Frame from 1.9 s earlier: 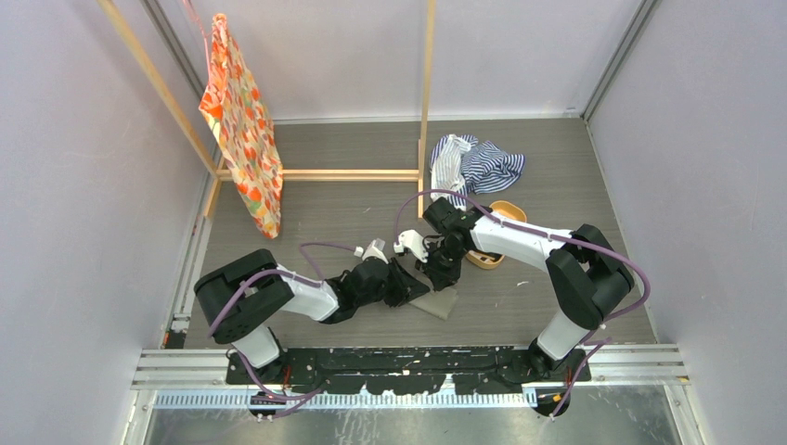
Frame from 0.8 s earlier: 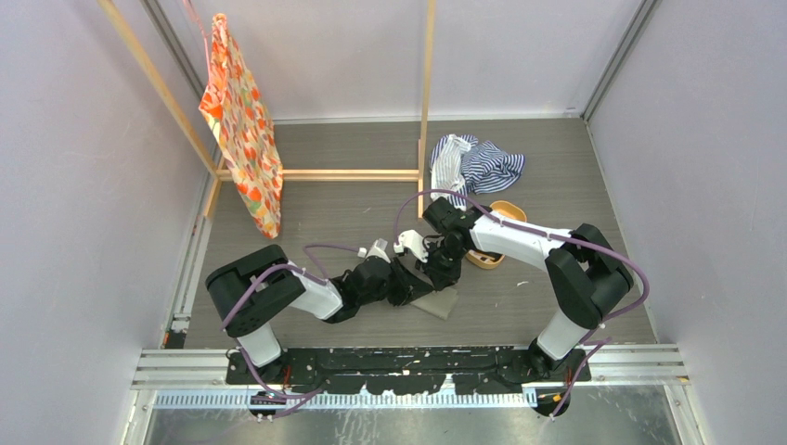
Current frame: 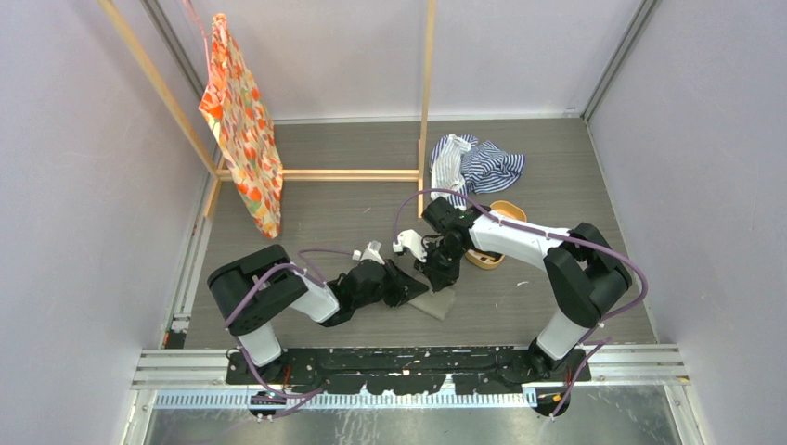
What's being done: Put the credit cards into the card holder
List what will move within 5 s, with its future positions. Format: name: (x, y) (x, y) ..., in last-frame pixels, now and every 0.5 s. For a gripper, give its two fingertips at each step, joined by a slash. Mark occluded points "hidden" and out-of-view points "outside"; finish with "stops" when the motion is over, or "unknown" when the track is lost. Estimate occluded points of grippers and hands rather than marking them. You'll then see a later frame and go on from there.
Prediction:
robot's left gripper: (425, 287)/(426, 285) (406, 274)/(412, 272) (383, 276)/(396, 275) (396, 290)/(408, 289) (404, 292)/(412, 287) (418, 290)/(423, 285) (423, 289)/(425, 285) (427, 286)/(429, 282) stops

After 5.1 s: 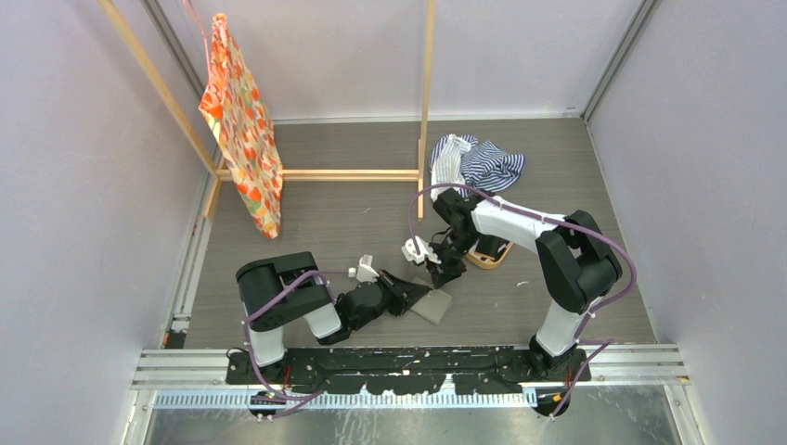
robot's right gripper: (435, 287)/(433, 284) (440, 302)/(438, 300) (437, 305)/(436, 303) (436, 305)/(435, 304) (436, 306)/(434, 304) (436, 306)/(434, 304) (432, 295)/(430, 292) (427, 295)/(425, 292) stops

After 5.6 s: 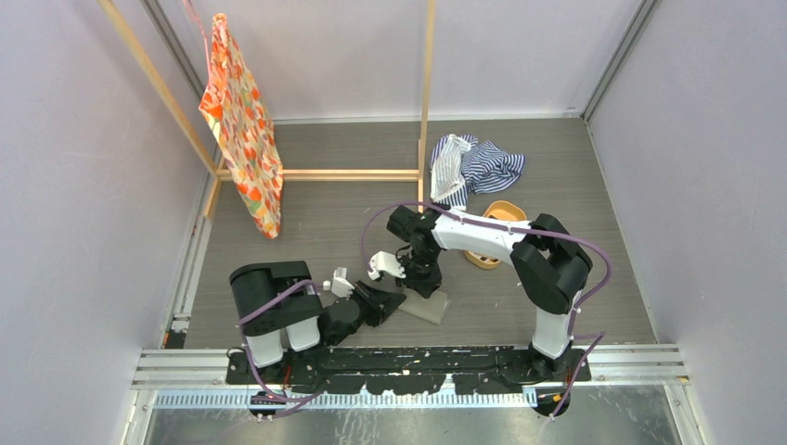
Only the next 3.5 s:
robot's left gripper: (403, 295)/(404, 293) (377, 285)/(381, 281) (347, 285)/(361, 277) (373, 262)/(396, 259) (355, 212)/(378, 210) (322, 204)/(352, 217) (321, 215)/(350, 227) (323, 220)/(351, 231)
robot's right gripper: (425, 297)/(424, 295) (422, 296)/(422, 294) (423, 276)/(423, 268) (476, 234)/(486, 212) (521, 199)/(555, 191) (524, 174)/(557, 173) (522, 173)/(554, 174) (520, 177)/(551, 177)

